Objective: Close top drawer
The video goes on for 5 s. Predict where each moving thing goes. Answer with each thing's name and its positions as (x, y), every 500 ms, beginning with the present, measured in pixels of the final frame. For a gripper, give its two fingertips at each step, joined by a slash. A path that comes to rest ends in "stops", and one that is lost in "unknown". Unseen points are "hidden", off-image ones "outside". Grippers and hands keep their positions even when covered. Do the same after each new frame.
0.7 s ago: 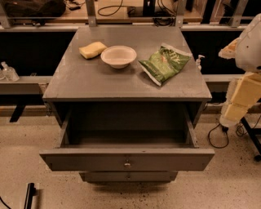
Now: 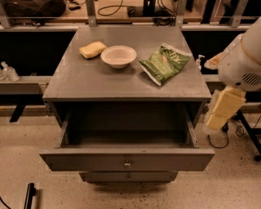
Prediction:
gray top drawer: (128, 140) (128, 140) (128, 140) (128, 140) (128, 140) (128, 140) (128, 140) (128, 139) (128, 136) (128, 133) (128, 130)
robot gripper: (205, 65)/(208, 130) (191, 95)/(191, 146) (176, 126)/(173, 163) (166, 148)/(162, 173) (165, 155)/(162, 171) (163, 161)/(162, 168) (160, 166)/(159, 170) (157, 166)/(156, 170) (155, 161)/(154, 164) (153, 154)/(152, 158) (152, 147)/(151, 150)

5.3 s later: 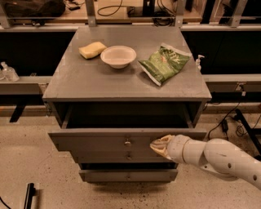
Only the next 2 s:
gray top drawer: (128, 129) (128, 125) (128, 122) stops
robot gripper: (151, 143)/(150, 146) (151, 138)/(151, 141) (149, 130)/(148, 133) (143, 131)/(142, 134) (142, 138)/(141, 142)

